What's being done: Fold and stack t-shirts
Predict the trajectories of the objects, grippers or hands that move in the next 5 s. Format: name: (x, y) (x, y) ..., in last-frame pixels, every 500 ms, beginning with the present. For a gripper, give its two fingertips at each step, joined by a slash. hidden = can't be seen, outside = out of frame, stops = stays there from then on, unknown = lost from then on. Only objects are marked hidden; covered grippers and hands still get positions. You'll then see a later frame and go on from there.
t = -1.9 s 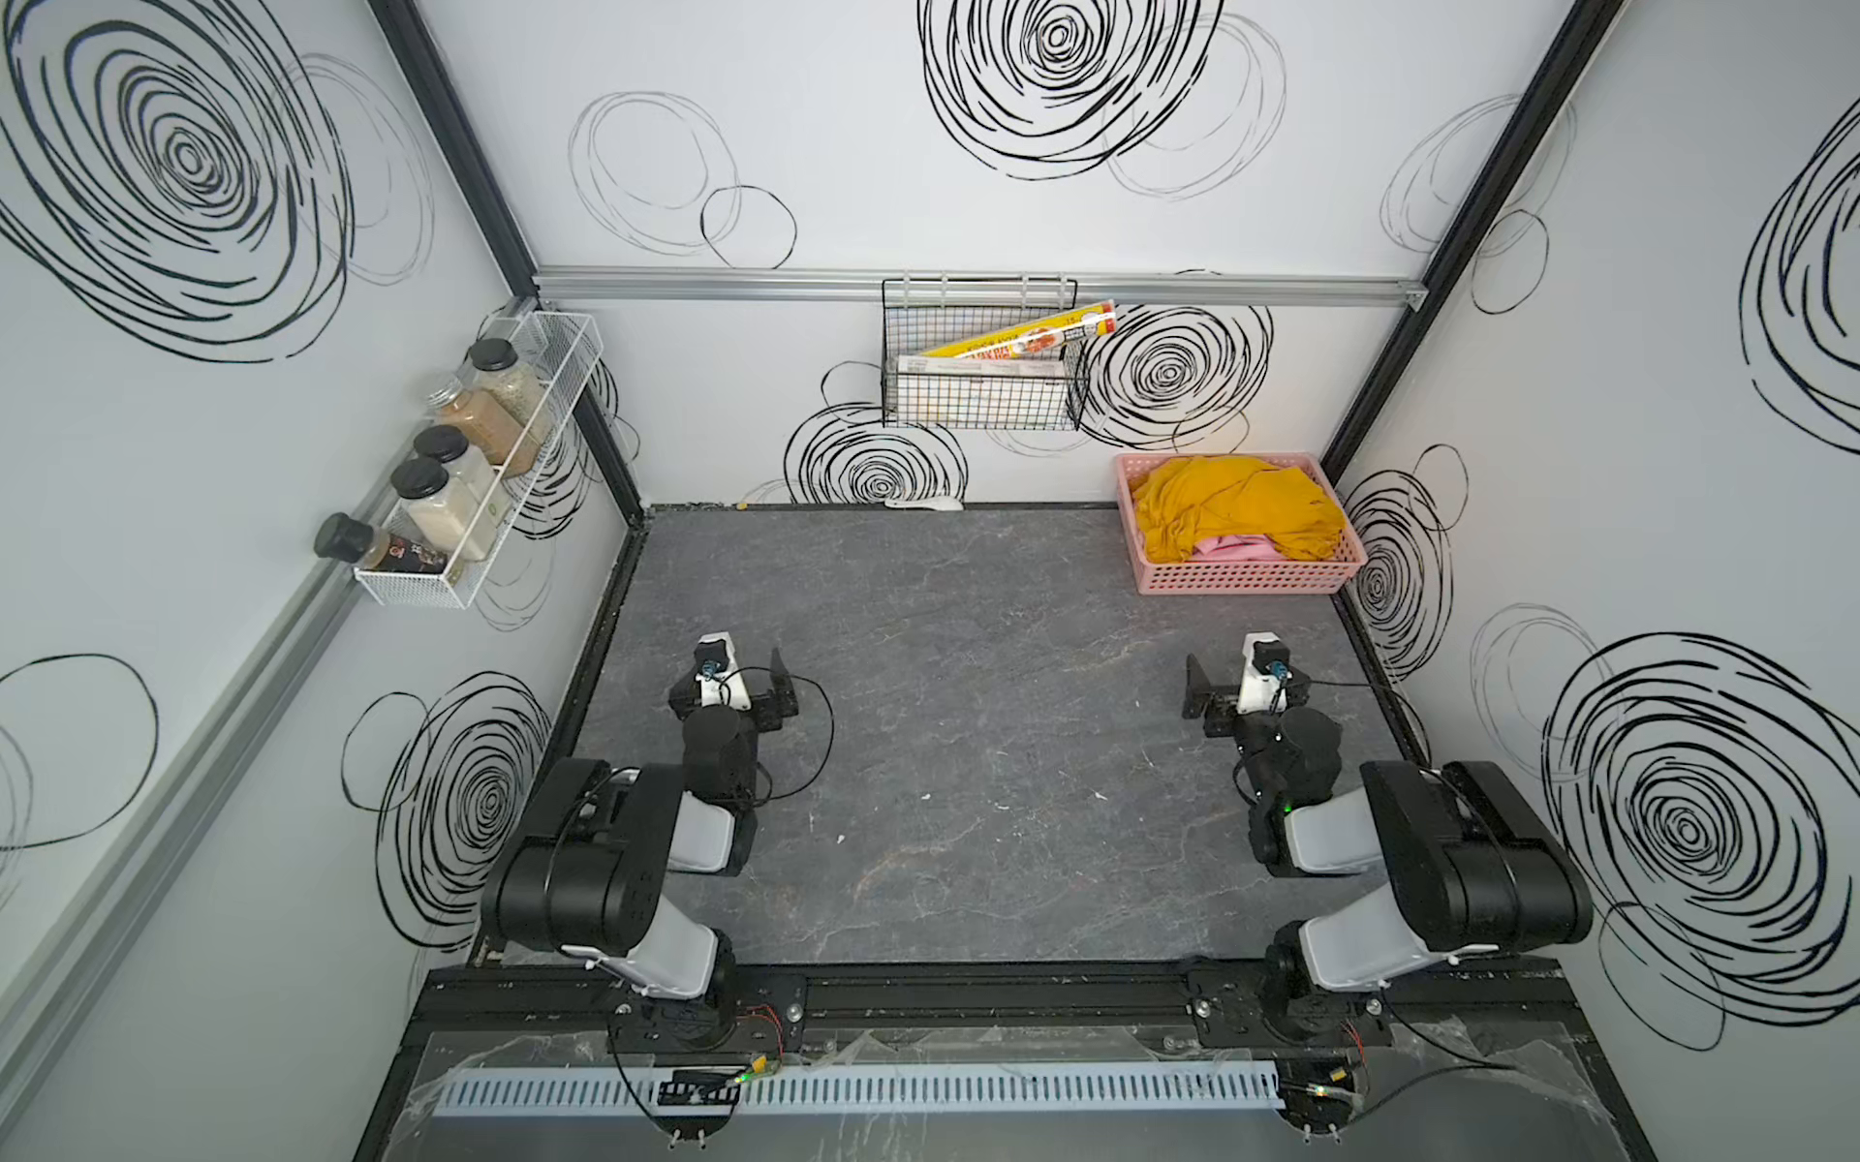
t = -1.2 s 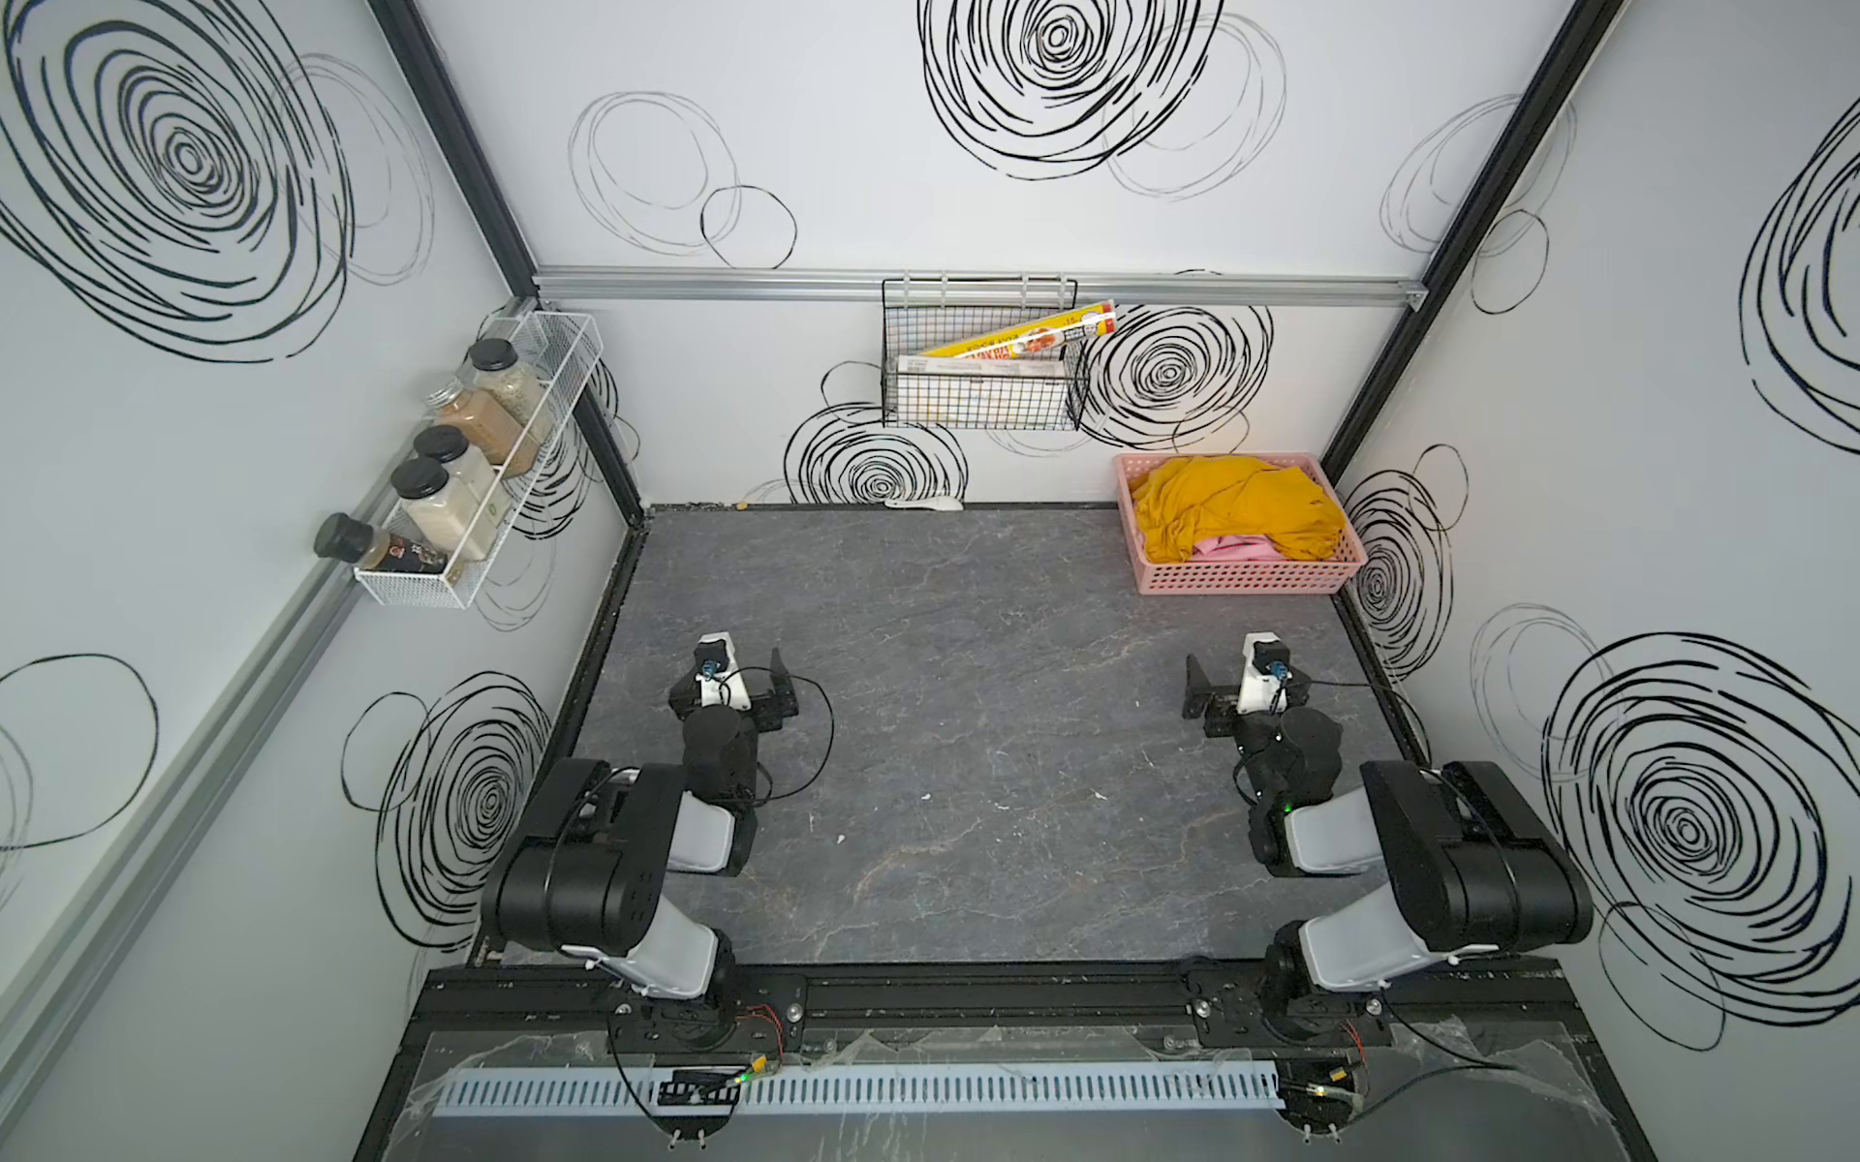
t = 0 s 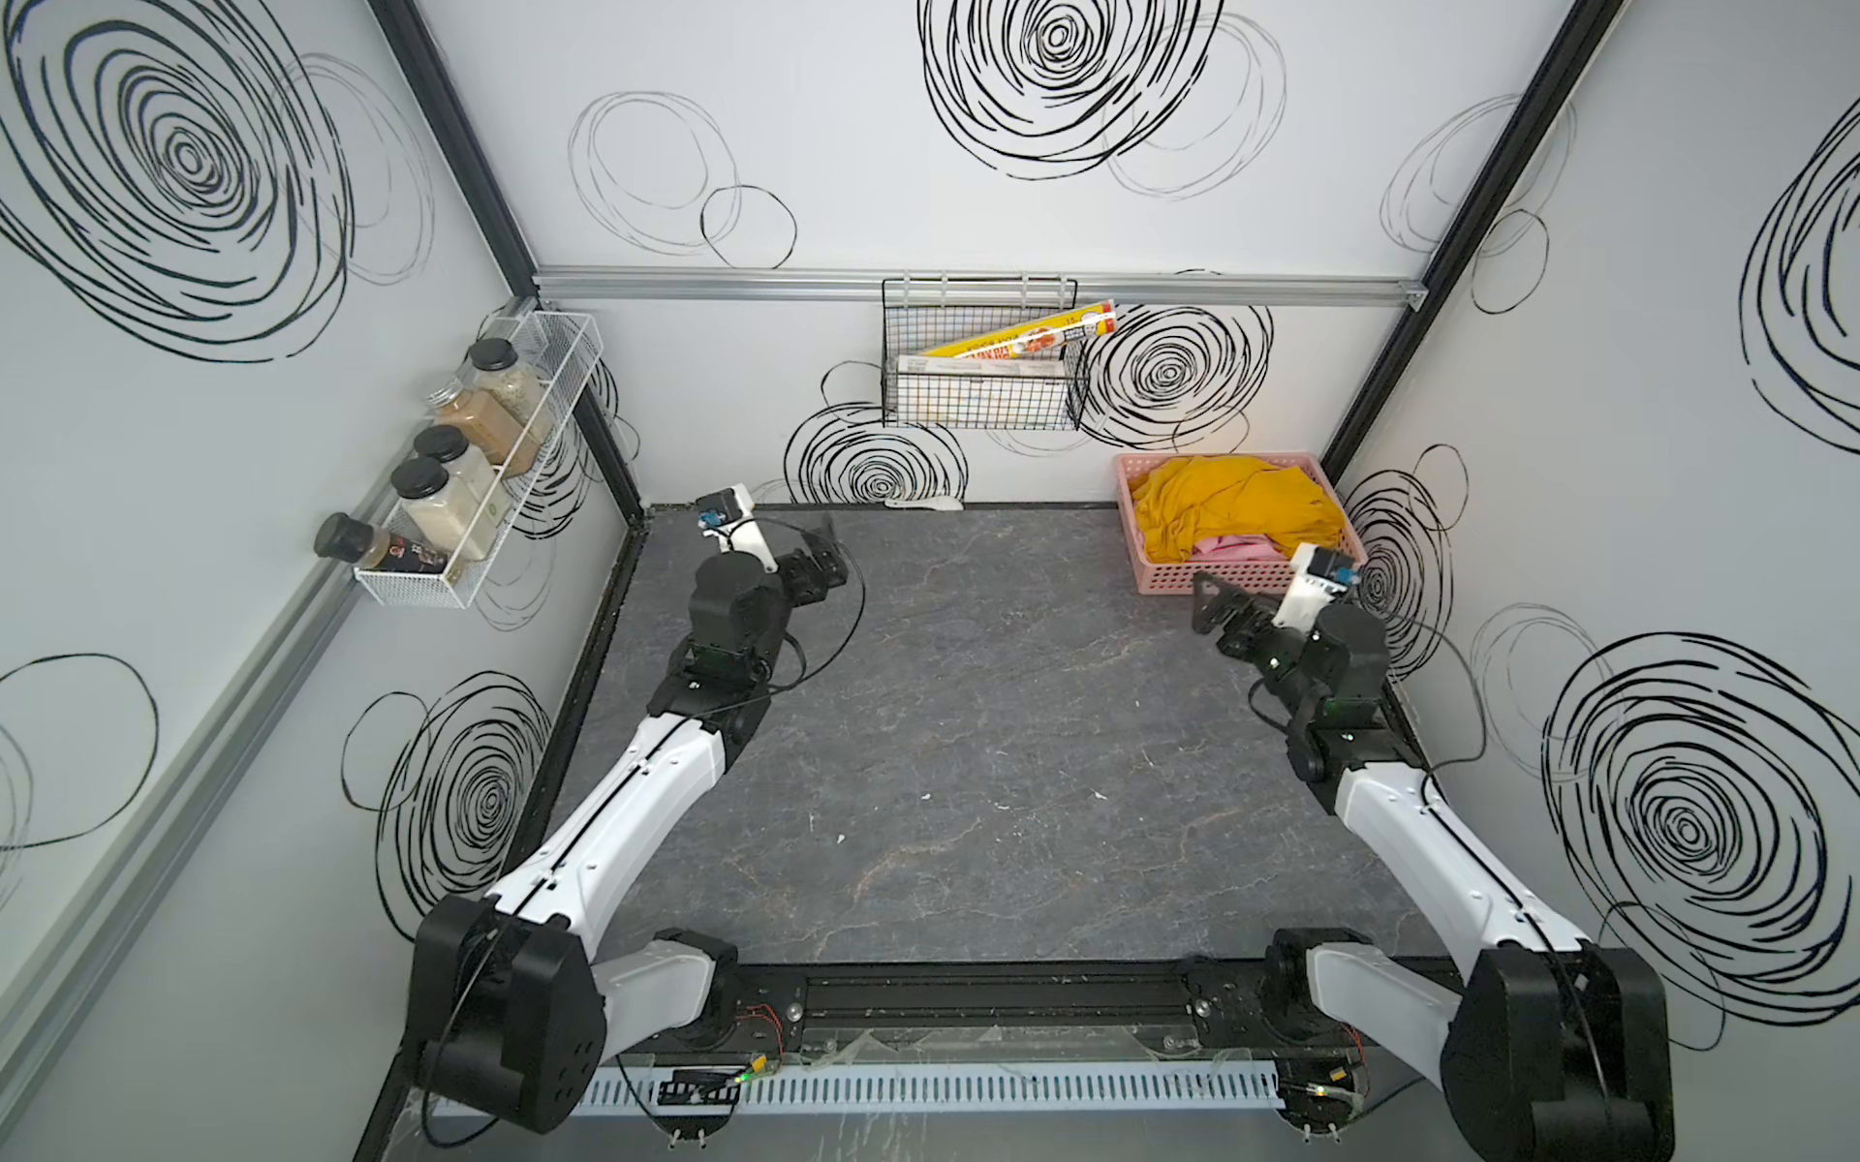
yellow t-shirt: (1235, 505) (1235, 505) (1235, 505) (1235, 505) (1235, 505) (1235, 505) (1268, 440) (1099, 707) (1180, 701) (1280, 673) (1300, 667)
left gripper: (764, 529)/(828, 514) (982, 726)/(982, 779) (916, 656)/(916, 708) (895, 640)/(895, 694) (896, 648)/(896, 703) (892, 648)/(892, 703) (889, 670)/(889, 725) (906, 717)/(906, 770) (933, 725)/(942, 774) (962, 730)/(979, 775) (974, 732)/(994, 776)
right gripper: (1200, 572)/(1261, 590) (1084, 686)/(1116, 697) (1153, 565)/(1185, 546) (1180, 508)/(1214, 510) (1181, 502)/(1207, 518) (1183, 500)/(1195, 506) (1283, 277)/(1292, 272) (1204, 498)/(1212, 492) (1324, 497)/(1334, 491) (1460, 478)/(1471, 472) (1262, 556)/(1274, 557)

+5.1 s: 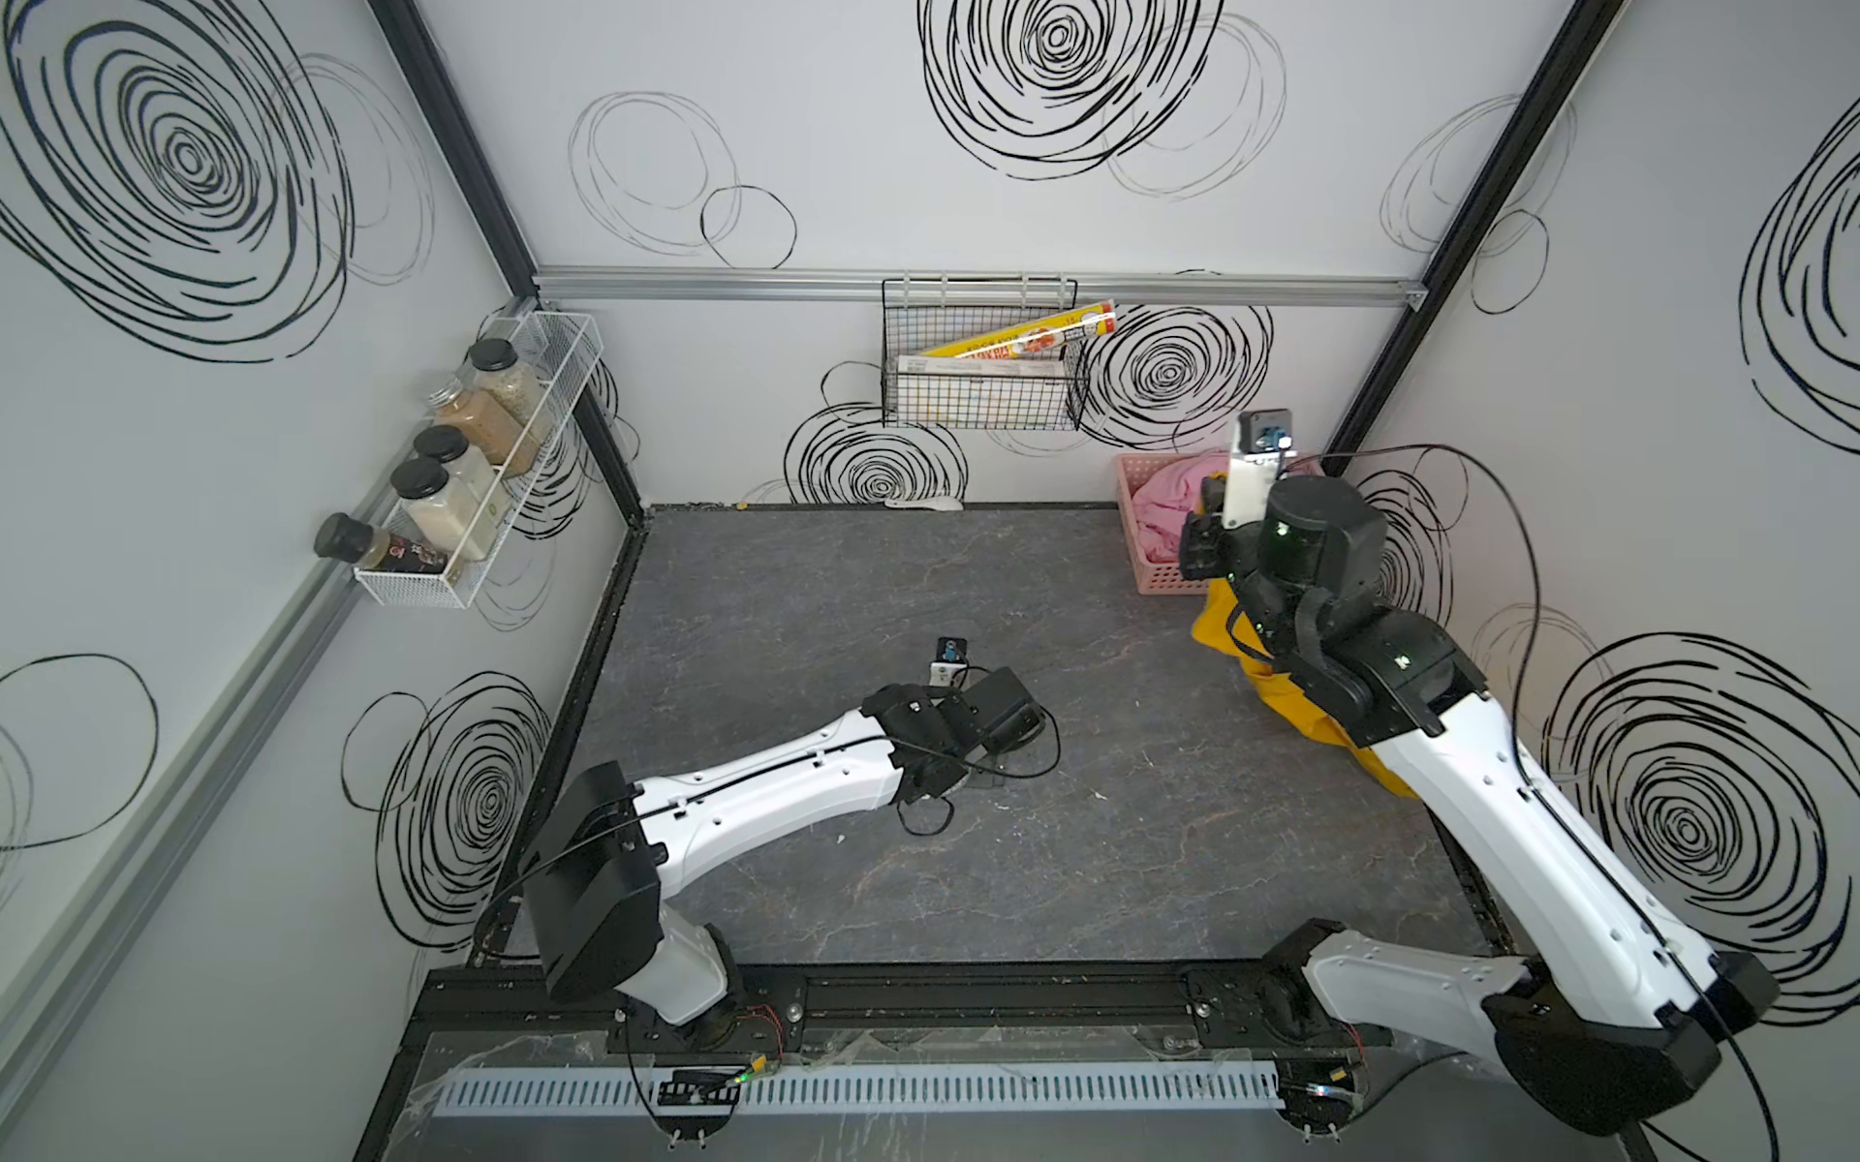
yellow t-shirt: (1296, 668) (1134, 728) (1058, 755) (1066, 744) (1072, 744) (1073, 743) (1070, 735) (1028, 733) (1013, 732) stops
left gripper: (974, 732)/(994, 776) (954, 724)/(974, 766) (974, 738)/(991, 779) (1020, 877)/(1032, 915) (1046, 898)/(1052, 935) (1018, 869)/(1023, 898) (975, 770)/(981, 779) (919, 729)/(927, 737) (895, 724)/(919, 741) (901, 723)/(930, 747) (912, 737)/(922, 747)
right gripper: (1206, 575)/(1218, 578) (1061, 674)/(1097, 655) (1040, 683)/(1090, 654) (1109, 751)/(1131, 711) (1142, 770)/(1157, 726) (1165, 728)/(1182, 693) (1181, 720)/(1216, 738) (1189, 720)/(1229, 743) (1177, 746)/(1215, 767) (1160, 808)/(1197, 825) (1160, 780)/(1170, 787)

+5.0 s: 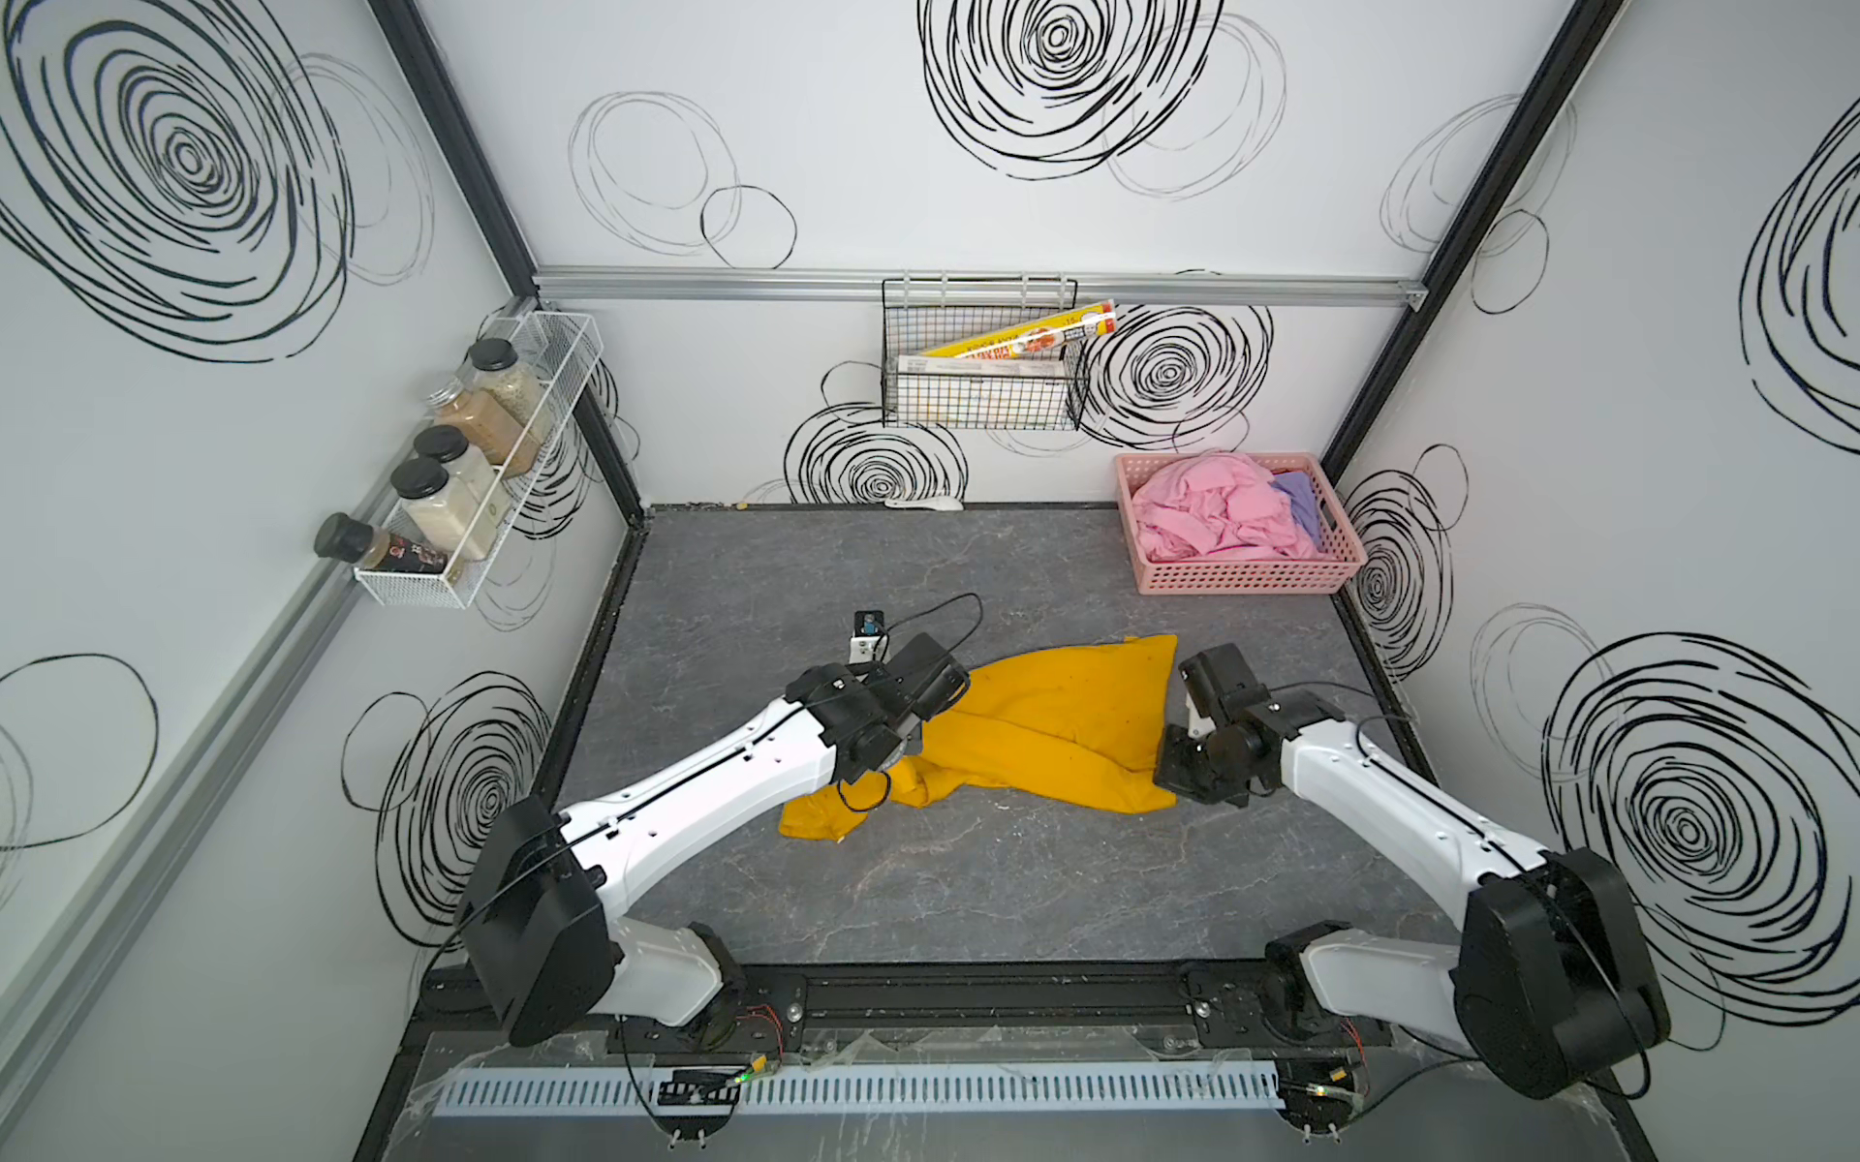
yellow t-shirt: (1008, 729) (971, 728) (971, 718) (971, 709) (971, 707) (971, 706) (971, 704) (971, 701) (1037, 665) (1093, 727) (1133, 860)
left gripper: (913, 738)/(921, 747) (880, 676)/(889, 682) (877, 670)/(886, 676) (875, 666)/(884, 672) (876, 671)/(885, 676) (877, 675)/(886, 681) (879, 662)/(888, 668) (883, 631)/(892, 637) (880, 611)/(888, 619) (860, 597)/(869, 605) (831, 584)/(840, 593)
right gripper: (1160, 779)/(1168, 784) (1141, 653)/(1150, 659) (1122, 639)/(1136, 645) (1108, 632)/(1127, 638) (1111, 654)/(1135, 660) (1115, 677)/(1144, 682) (1119, 664)/(1143, 669) (1126, 617)/(1137, 622) (1257, 537)/(1266, 535) (1374, 527)/(1383, 520) (1459, 566)/(1471, 558)

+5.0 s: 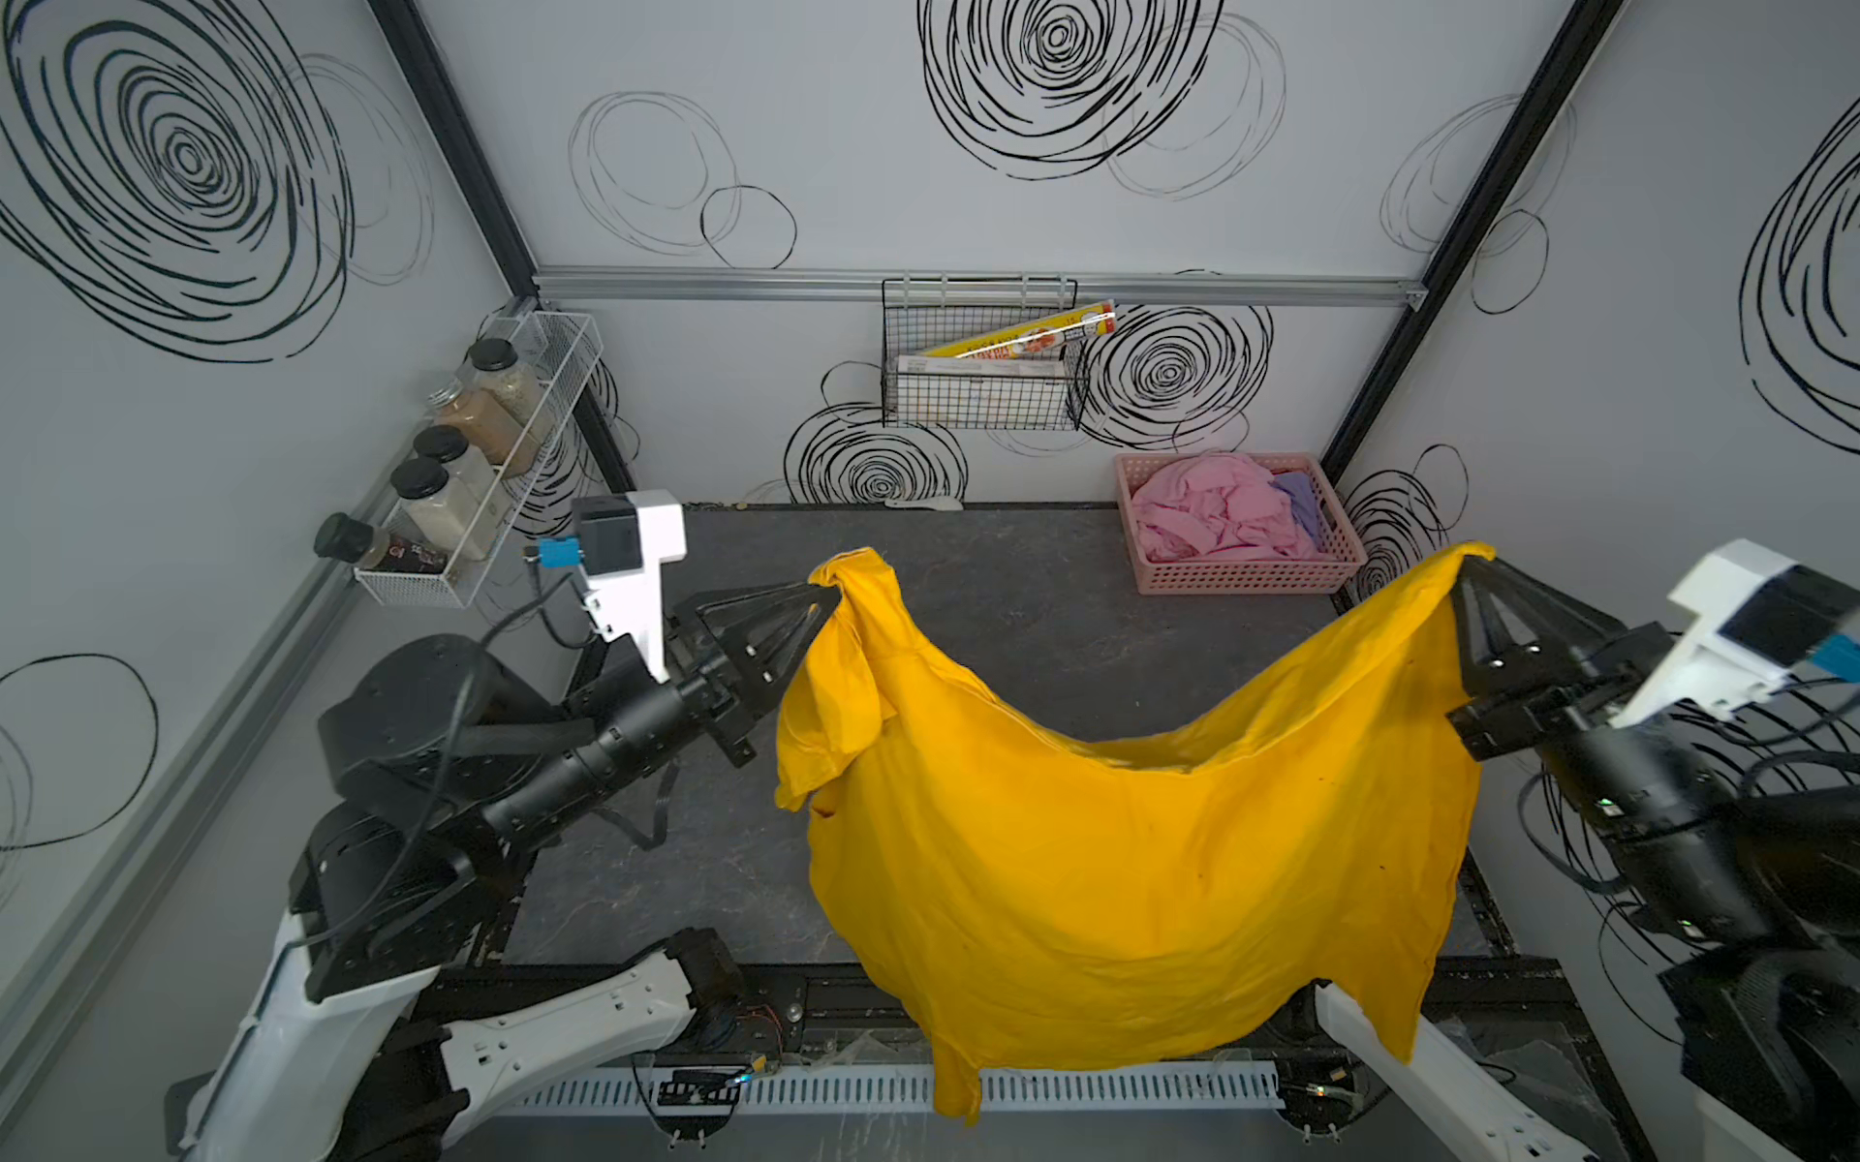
yellow t-shirt: (1133, 860) (1040, 802) (1003, 732) (1058, 613) (1051, 684) (1029, 802) (974, 735) (965, 718) stops
left gripper: (831, 584)/(840, 593) (849, 590)/(857, 596) (860, 569)/(869, 575) (853, 545)/(862, 553) (863, 531)/(872, 540) (878, 520)/(886, 529) (822, 575)/(831, 581) (840, 543)/(849, 549) (812, 590)/(856, 601) (827, 770)/(883, 760) (812, 814)/(881, 796)
right gripper: (1459, 566)/(1471, 558) (1224, 613)/(1232, 607) (1142, 584)/(1151, 581) (1319, 470)/(1330, 462) (1318, 498)/(1329, 490) (1273, 561)/(1282, 555) (1113, 598)/(1122, 601) (1084, 564)/(1096, 566) (1102, 567)/(1132, 582) (1149, 697)/(1187, 719) (1124, 727)/(1168, 733)

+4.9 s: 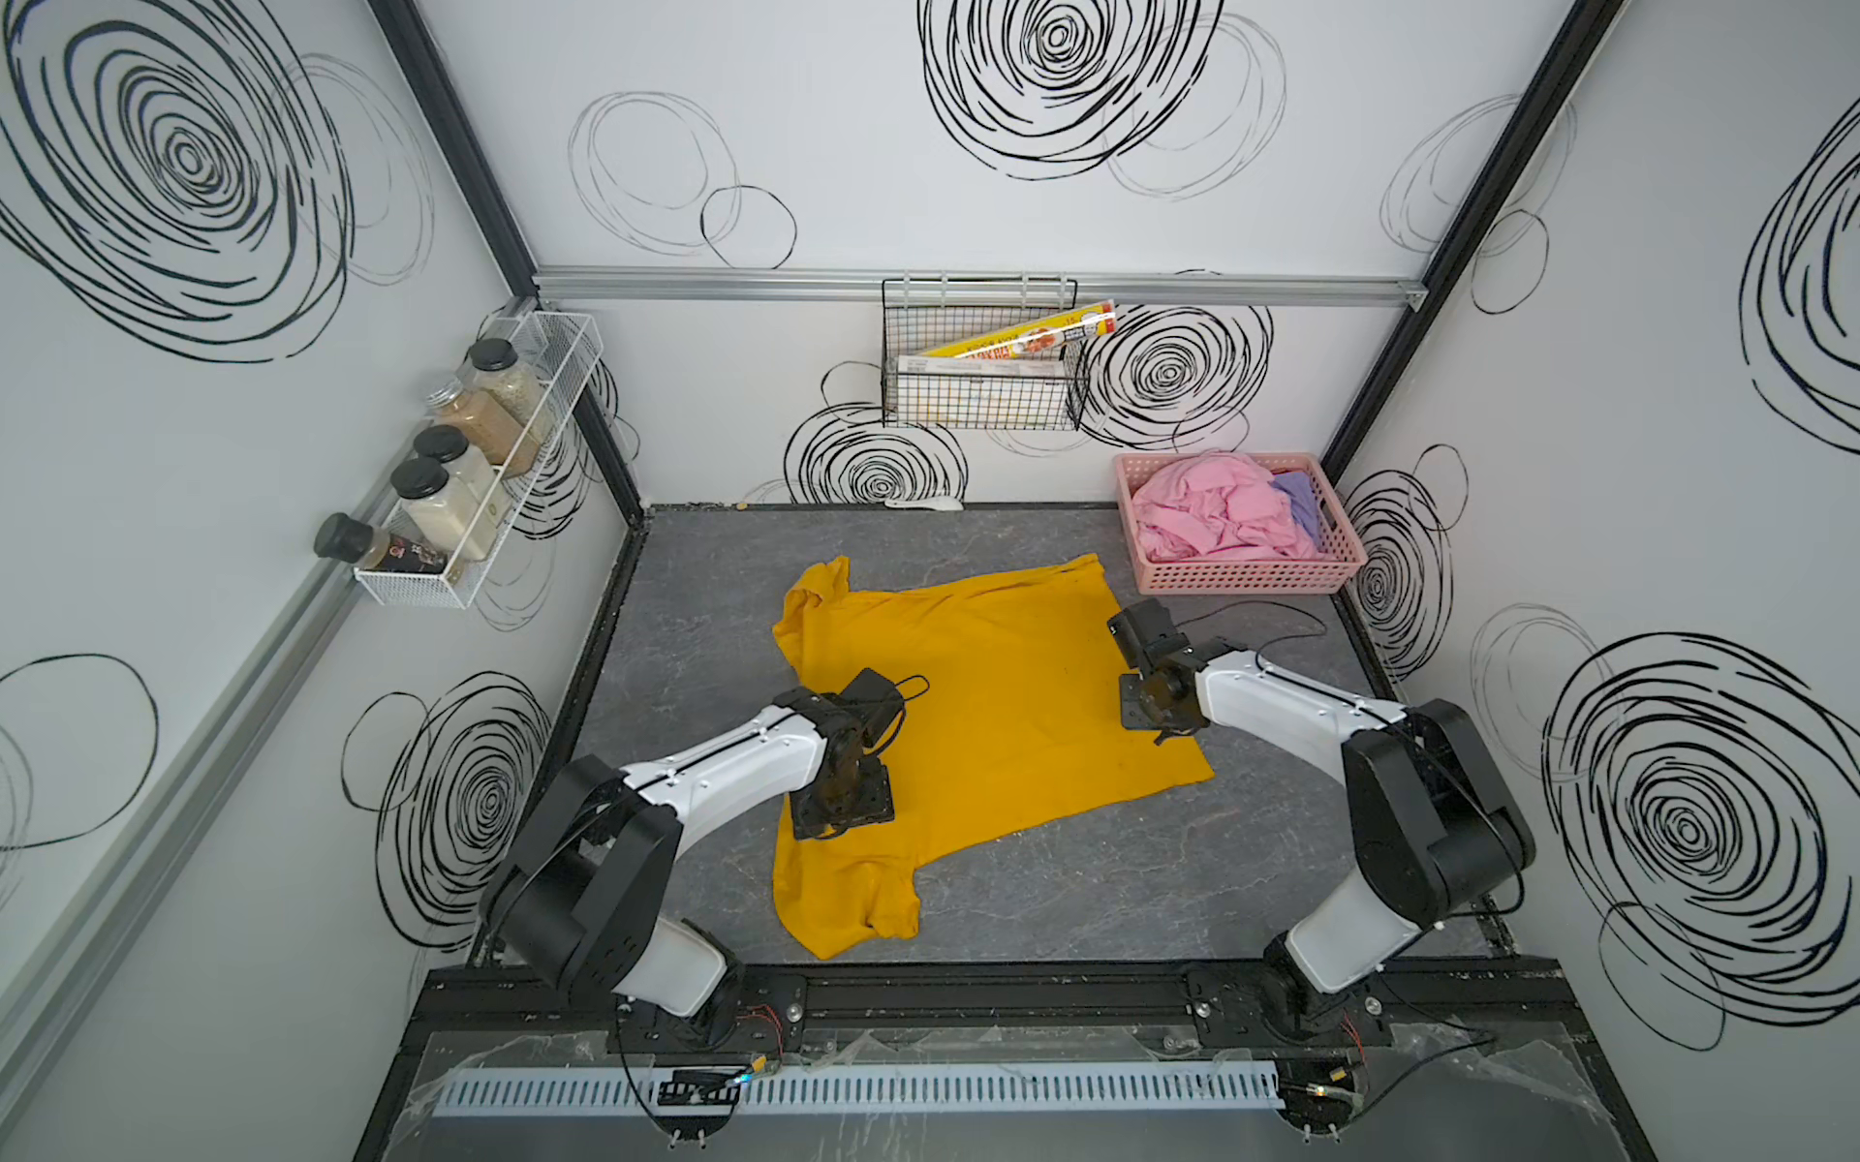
yellow t-shirt: (965, 720) (965, 685) (966, 663) stops
left gripper: (814, 834)/(883, 816) (806, 760)/(874, 741) (856, 728)/(905, 731) (893, 766)/(916, 791) (896, 797)/(910, 823) (908, 804)/(920, 828) (906, 807)/(915, 828) (899, 801)/(907, 816) (891, 795)/(900, 805) stops
right gripper: (1128, 726)/(1171, 732) (1114, 728)/(1157, 734) (1112, 728)/(1154, 735) (1121, 734)/(1160, 743) (1126, 744)/(1164, 753) (1128, 748)/(1165, 757) (1130, 754)/(1165, 763) (1136, 762)/(1165, 773) (1141, 771)/(1165, 782) stops

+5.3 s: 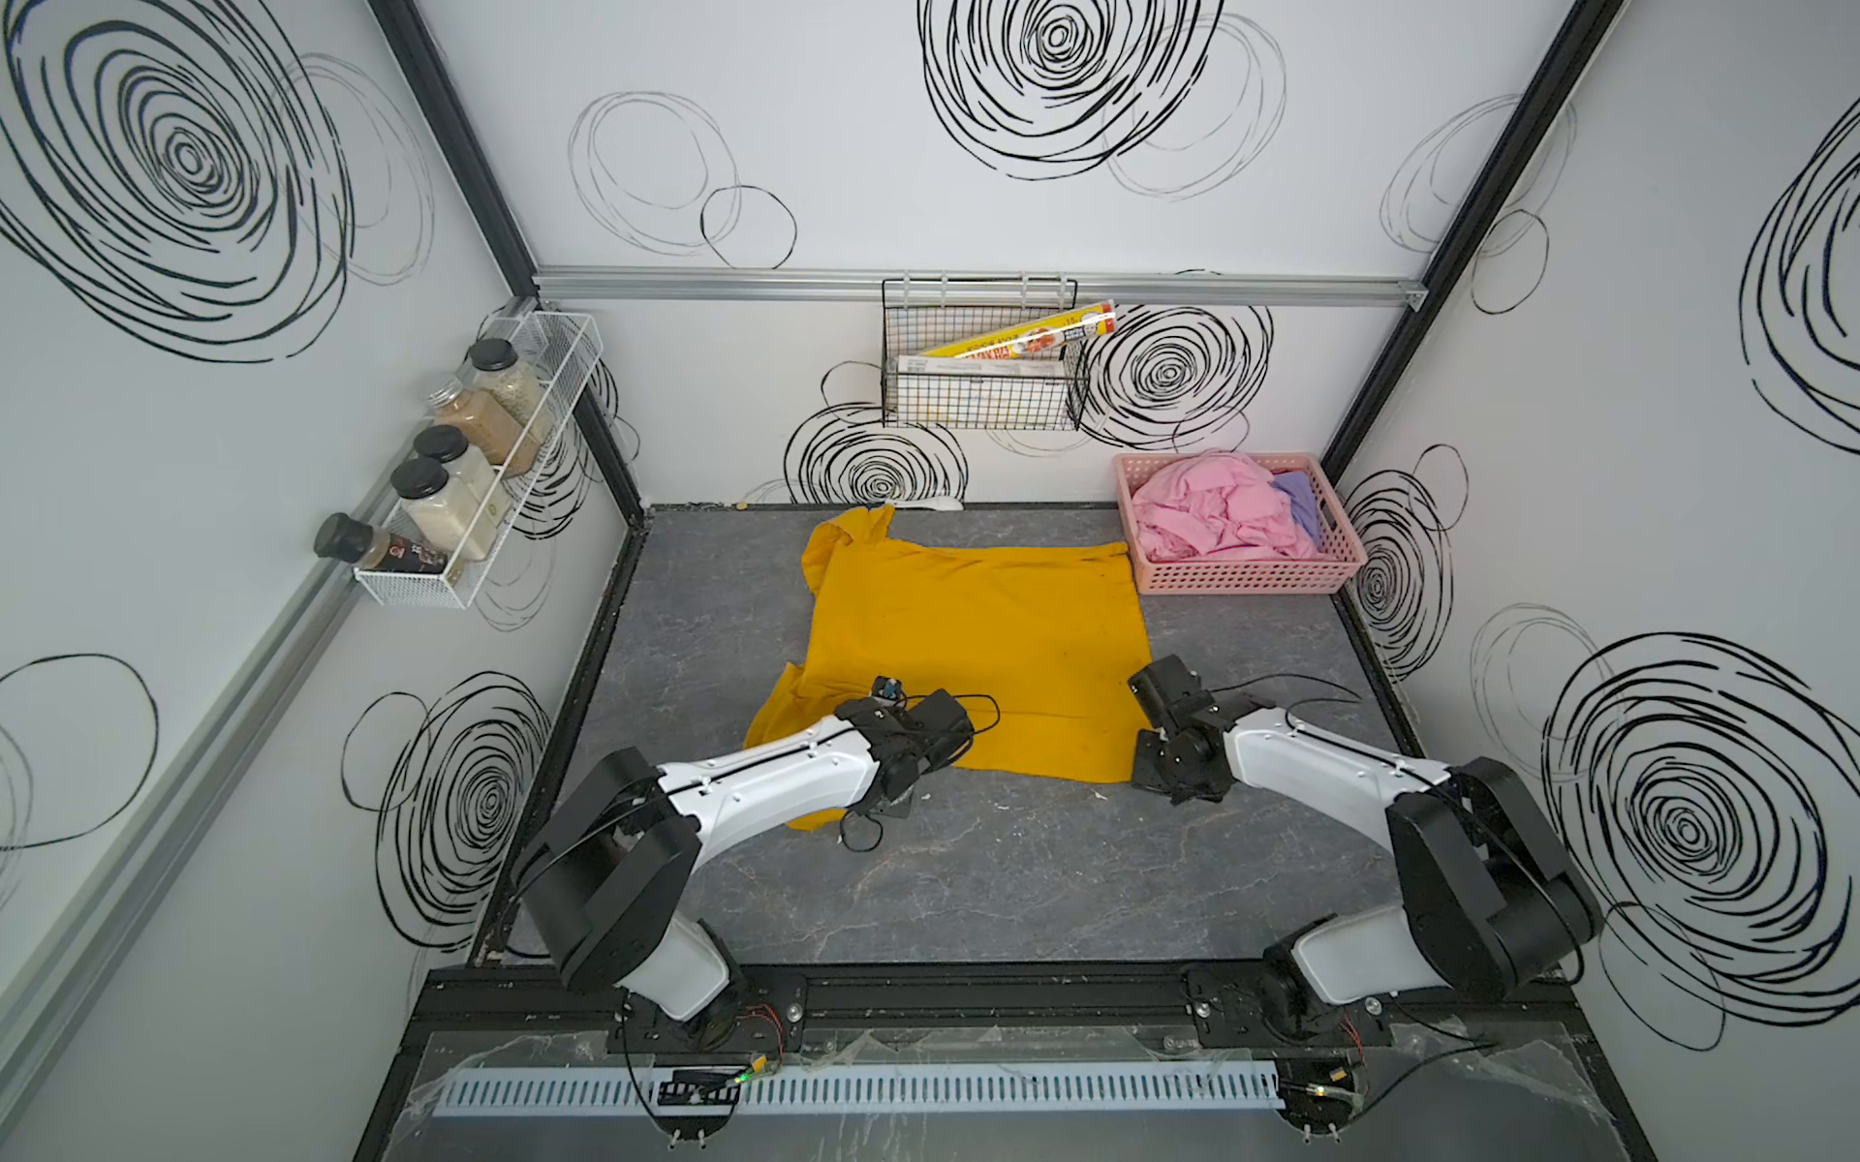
yellow t-shirt: (968, 662) (979, 685) (992, 712) (995, 718) (993, 706) stops
left gripper: (889, 796)/(898, 805) (883, 849)/(892, 857) (873, 901)/(881, 907) (891, 860)/(899, 866) (906, 760)/(915, 765) (897, 722)/(904, 734) (911, 736)/(913, 774) (896, 726)/(908, 754) (849, 688)/(885, 665) (835, 665)/(865, 646) (842, 633)/(855, 623)
right gripper: (1142, 779)/(1154, 784) (1173, 740)/(1183, 746) (1204, 693)/(1213, 698) (1214, 680)/(1222, 685) (1204, 684)/(1213, 690) (1204, 685)/(1212, 691) (1222, 684)/(1229, 691) stops

